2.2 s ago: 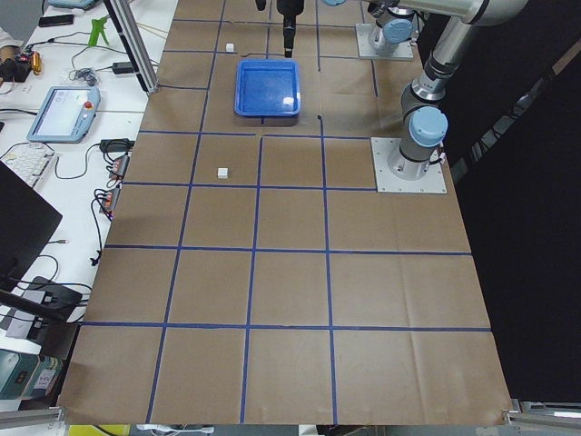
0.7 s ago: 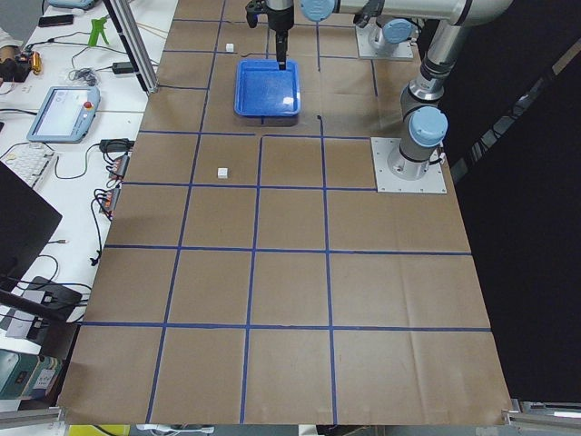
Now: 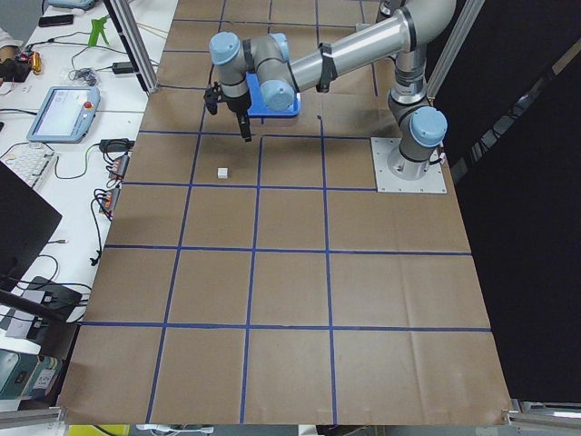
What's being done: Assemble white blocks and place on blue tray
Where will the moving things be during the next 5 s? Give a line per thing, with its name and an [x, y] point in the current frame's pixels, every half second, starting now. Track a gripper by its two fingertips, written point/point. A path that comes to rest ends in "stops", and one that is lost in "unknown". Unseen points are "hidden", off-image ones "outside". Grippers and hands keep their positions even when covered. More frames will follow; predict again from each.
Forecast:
small white block: [222, 173] [222, 173] [222, 173] [222, 171] [223, 167] [223, 163] [226, 153] [243, 114] [256, 96] [267, 83] [267, 88]
small white block: hidden hidden hidden [230, 47] [230, 47] [230, 47] [230, 47] hidden hidden [225, 24] [236, 19]
right gripper: [248, 141]/[246, 129] [239, 155]/[237, 143] [230, 170]/[229, 157] [223, 179]/[223, 166] [222, 173]/[224, 163] [221, 167]/[225, 160] [223, 156]/[229, 151] [239, 116]/[247, 113] [251, 97]/[261, 95] [262, 84]/[272, 83] [262, 89]/[273, 88]
left gripper: outside outside outside [217, 29]/[238, 29] [219, 35]/[237, 35] [221, 41]/[237, 41] [223, 46]/[237, 46] [225, 46]/[235, 46] [222, 36]/[232, 36] [220, 23]/[230, 23] [232, 18]/[242, 18]

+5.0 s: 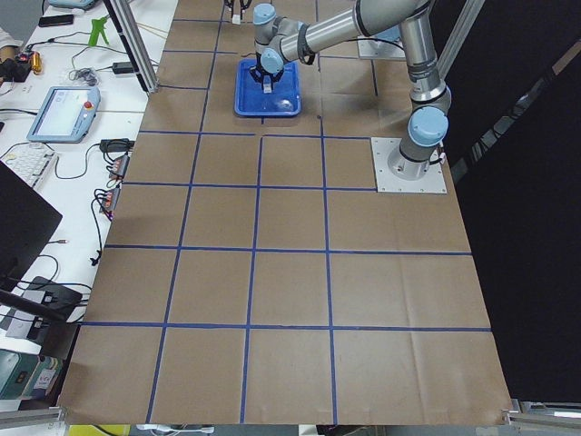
small white block: [236, 19] [238, 21] [240, 23] [243, 29] [250, 48] [257, 64] [262, 73] [266, 81] stops
right gripper: [262, 89]/[272, 88] [261, 82]/[275, 81] [259, 74]/[278, 74] [262, 65]/[284, 63] [278, 49]/[302, 42] [290, 38]/[314, 28] [285, 43]/[298, 34] [281, 48]/[284, 39] stops
left gripper: [231, 18]/[241, 18] [233, 20]/[243, 20] [235, 22]/[245, 22] [239, 28]/[249, 28] [246, 47]/[256, 47] [252, 64]/[262, 64] [257, 72]/[267, 72] [262, 80]/[272, 80] stops

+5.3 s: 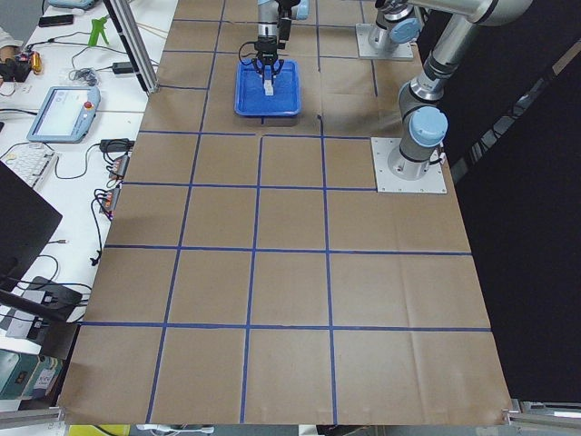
left gripper: [263, 84]/[273, 84] [264, 84]/[274, 84] [264, 84]/[274, 84] [265, 85]/[275, 85] [265, 85]/[275, 85] [265, 85]/[275, 85] [265, 85]/[275, 85] [265, 85]/[275, 85] [262, 82]/[277, 82] [256, 65]/[274, 67] [251, 46]/[271, 50]

